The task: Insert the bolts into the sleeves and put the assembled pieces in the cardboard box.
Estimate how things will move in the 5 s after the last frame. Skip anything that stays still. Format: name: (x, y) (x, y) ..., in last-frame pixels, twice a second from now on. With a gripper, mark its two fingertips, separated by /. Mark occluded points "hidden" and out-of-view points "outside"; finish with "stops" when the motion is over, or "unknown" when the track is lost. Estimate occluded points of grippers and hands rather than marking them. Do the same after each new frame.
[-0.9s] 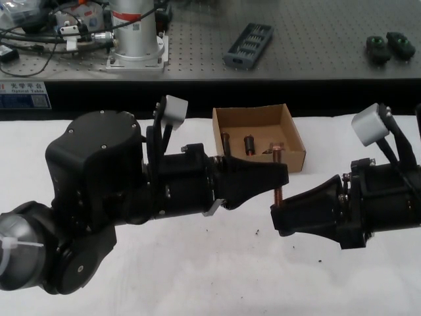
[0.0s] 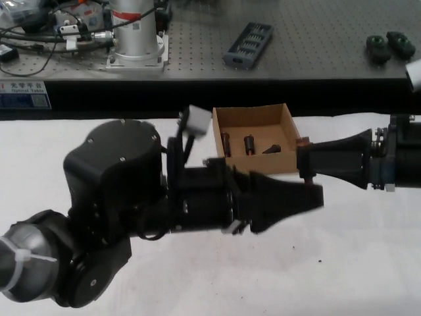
copper bolt: (307, 171) (292, 118) (265, 107) (243, 131) (236, 151) (238, 151) stops
black sleeve: (305, 160) (291, 110) (264, 99) (242, 124) (235, 146) (238, 148) (241, 149) stops
copper bolt in black sleeve: (249, 147) (249, 147) (249, 147) (251, 146) (254, 145) (256, 145) (259, 145) stops
robot's left gripper: (293, 187)/(309, 189) (244, 159)/(258, 154) (210, 143)/(220, 137) (210, 134)/(218, 126) (212, 116)/(215, 106) (210, 187)/(212, 181) (188, 188)/(188, 188) (161, 192)/(161, 192) (101, 225)/(102, 225) (81, 249)/(81, 249) (81, 249)/(81, 249)
robot's right gripper: (304, 156)/(307, 155) (309, 128)/(313, 128) (262, 101)/(267, 103) (252, 110)/(257, 113) (250, 111)/(264, 119) (288, 157)/(289, 158) (351, 70)/(353, 70) (371, 177)/(373, 176) (372, 227)/(374, 226) (369, 233)/(370, 233) (369, 233)/(371, 233)

